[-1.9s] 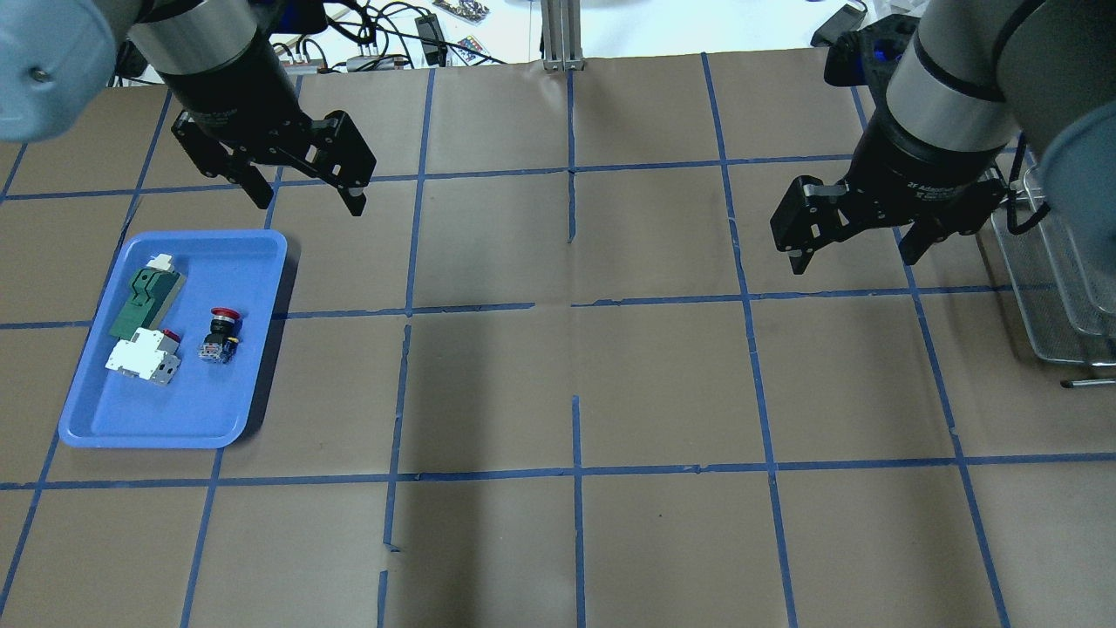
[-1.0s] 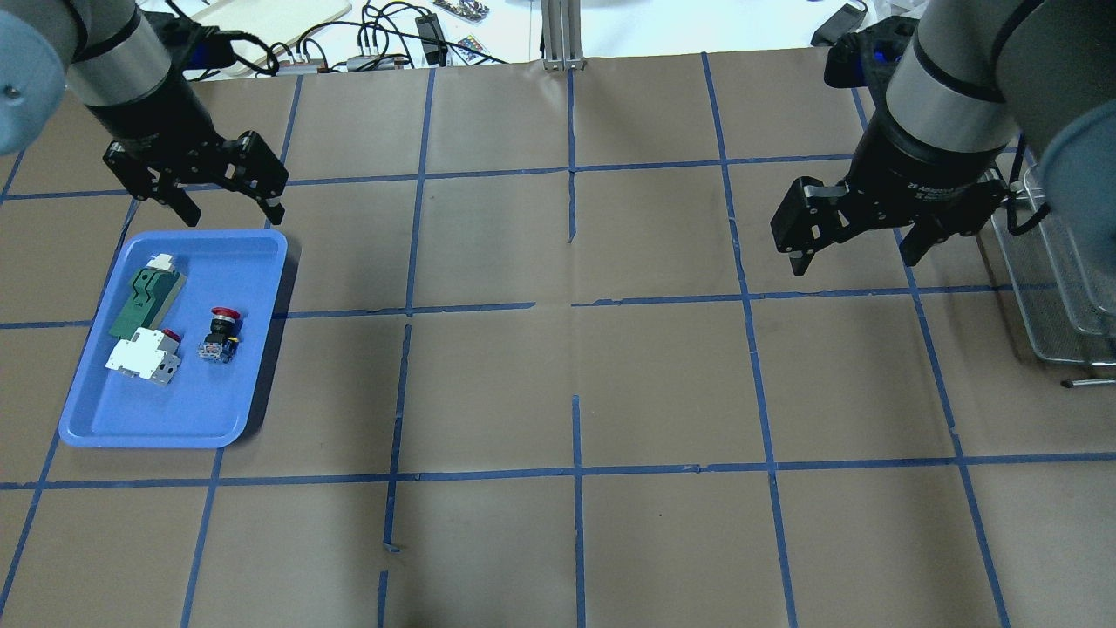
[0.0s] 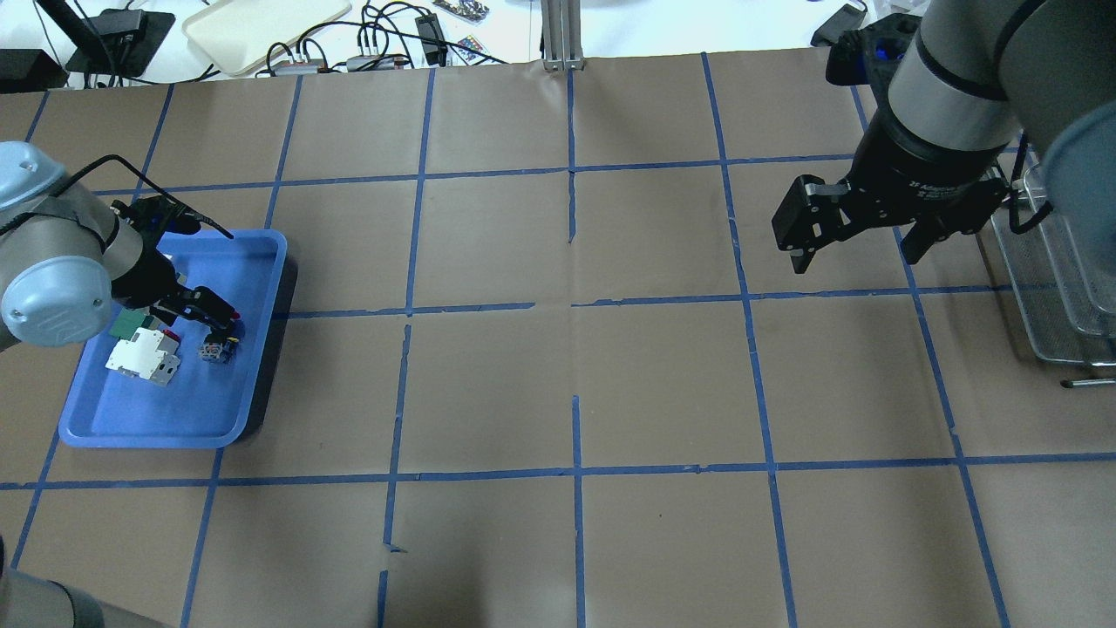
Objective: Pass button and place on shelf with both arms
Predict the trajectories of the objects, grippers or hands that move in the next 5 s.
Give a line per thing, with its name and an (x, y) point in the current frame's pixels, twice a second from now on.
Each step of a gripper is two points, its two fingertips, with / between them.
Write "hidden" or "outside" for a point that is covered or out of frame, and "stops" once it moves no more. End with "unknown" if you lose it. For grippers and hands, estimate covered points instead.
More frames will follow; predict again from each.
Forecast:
red-capped black push button: (220, 335) (220, 331) (220, 327) (220, 323) (268, 278) (366, 241) (518, 221) (621, 198) (674, 182) (694, 171) (713, 160)
robot's left gripper: (175, 321)/(229, 331) (191, 344)/(242, 353) (197, 359)/(240, 367) (207, 350)/(228, 356) (250, 293)/(262, 310) (355, 254)/(358, 277) (502, 230)/(501, 257) (609, 208)/(609, 239) (656, 191)/(659, 224) (679, 167)/(684, 201) (688, 169)/(693, 203)
robot's right gripper: (801, 264)/(905, 256) (800, 263)/(904, 255) (806, 261)/(910, 255) (811, 259)/(916, 254) (812, 257)/(916, 253) (808, 236)/(908, 254) (766, 178)/(839, 243) (752, 114)/(792, 205) (745, 103)/(773, 195) (738, 120)/(764, 210) (734, 106)/(757, 199)

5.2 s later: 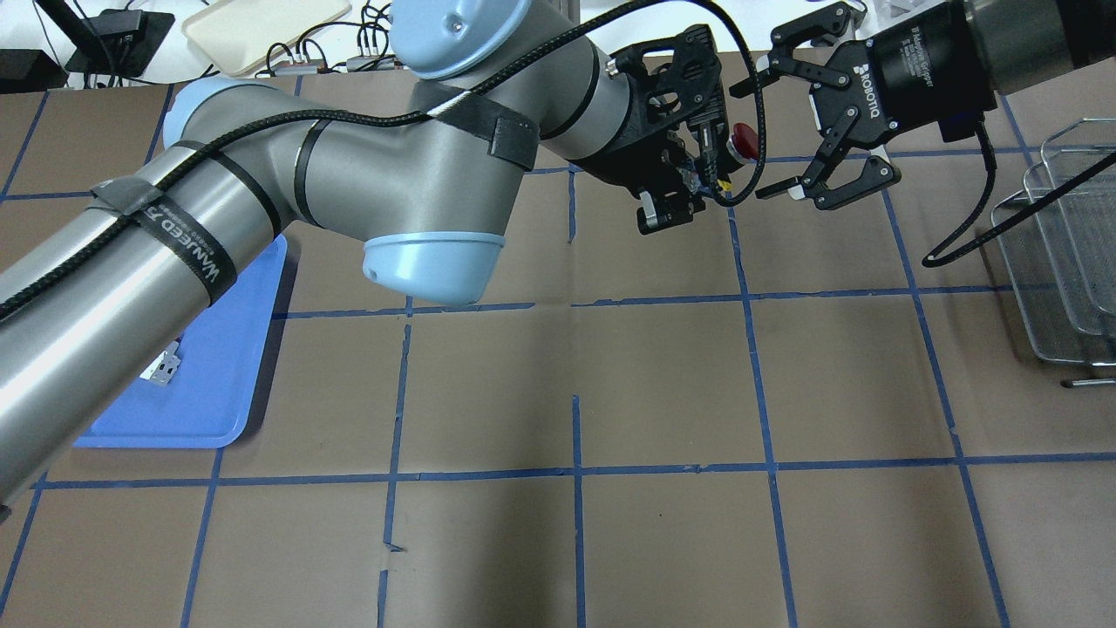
red-capped black push button: (722, 155) (724, 154) (724, 155) (724, 155) (724, 155) (723, 152) (722, 148) (723, 148) (729, 142) (763, 135) (800, 133)
robot's left gripper: (691, 174)/(696, 208) (694, 174)/(699, 208) (693, 175)/(698, 210) (693, 176)/(698, 210) (694, 175)/(699, 209) (694, 173)/(699, 208) (693, 171)/(699, 206) (693, 169)/(699, 213) (682, 144)/(694, 226) (626, 148)/(642, 226) (497, 155)/(519, 227)
robot's right gripper: (736, 96)/(758, 191) (734, 100)/(755, 193) (731, 98)/(749, 191) (728, 99)/(745, 190) (727, 103)/(743, 192) (722, 119)/(733, 181) (720, 131)/(728, 171) (722, 128)/(729, 169) (727, 125)/(733, 161) (755, 103)/(761, 139) (833, 133)/(850, 163)

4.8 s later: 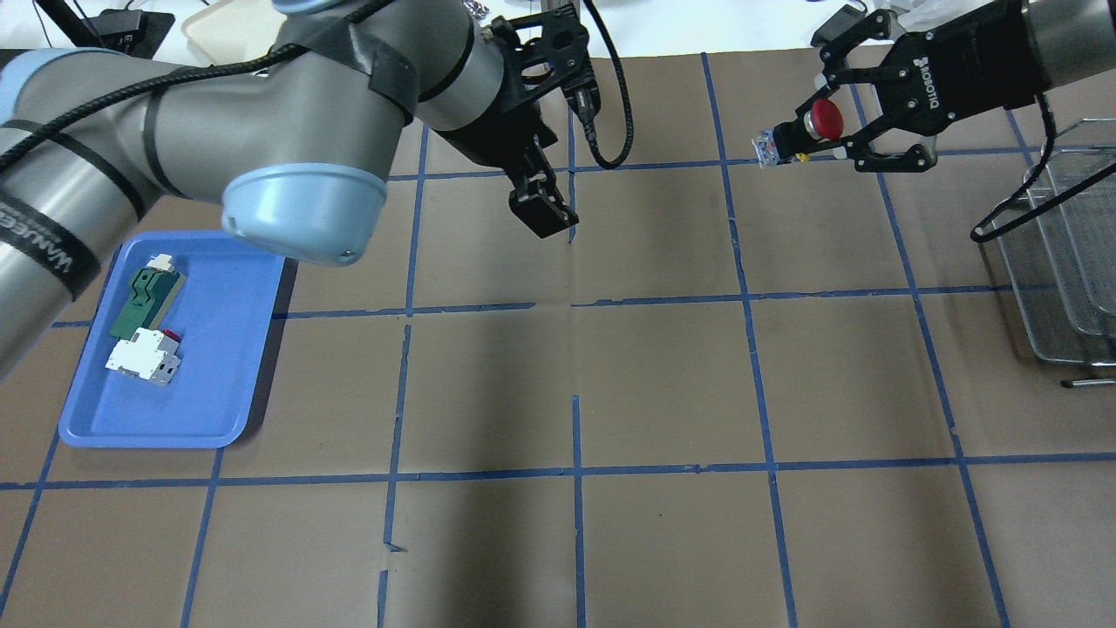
robot's left gripper: (550, 149)/(570, 222) (408, 175)/(434, 242) (307, 196)/(351, 248) (281, 209)/(351, 234) (258, 214)/(340, 220) (230, 224)/(320, 218) (252, 210)/(339, 199) (263, 201)/(350, 192) stops
robot's right gripper: (801, 110)/(811, 145) (906, 154)/(933, 174) (1096, 169)/outside outside outside outside outside outside (1094, 187)/outside (891, 219)/(991, 207) (812, 268)/(916, 264)

